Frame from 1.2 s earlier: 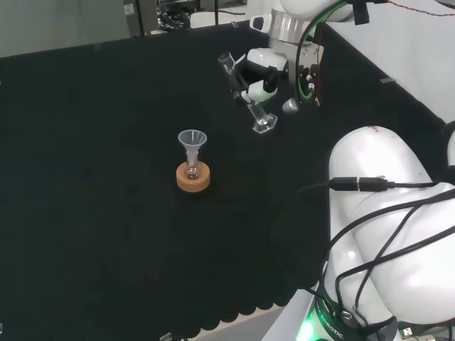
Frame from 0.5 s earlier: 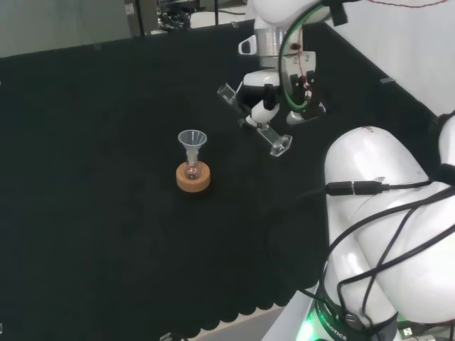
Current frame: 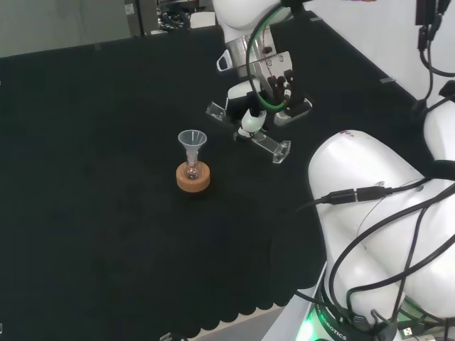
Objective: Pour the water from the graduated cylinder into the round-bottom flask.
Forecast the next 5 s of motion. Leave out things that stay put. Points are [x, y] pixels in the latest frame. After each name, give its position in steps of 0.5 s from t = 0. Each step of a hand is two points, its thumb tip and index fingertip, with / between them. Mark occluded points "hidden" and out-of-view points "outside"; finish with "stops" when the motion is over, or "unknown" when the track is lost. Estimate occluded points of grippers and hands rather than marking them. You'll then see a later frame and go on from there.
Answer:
black and white robot hand: [237, 138]/[230, 119] [243, 141]/[236, 123] [242, 143]/[233, 126] [239, 145]/[229, 128] [237, 148]/[225, 131] [235, 146]/[223, 130] [236, 145]/[223, 129] [235, 143]/[223, 128] [232, 141]/[220, 126] [229, 141]/[217, 127] [228, 141]/[216, 127]

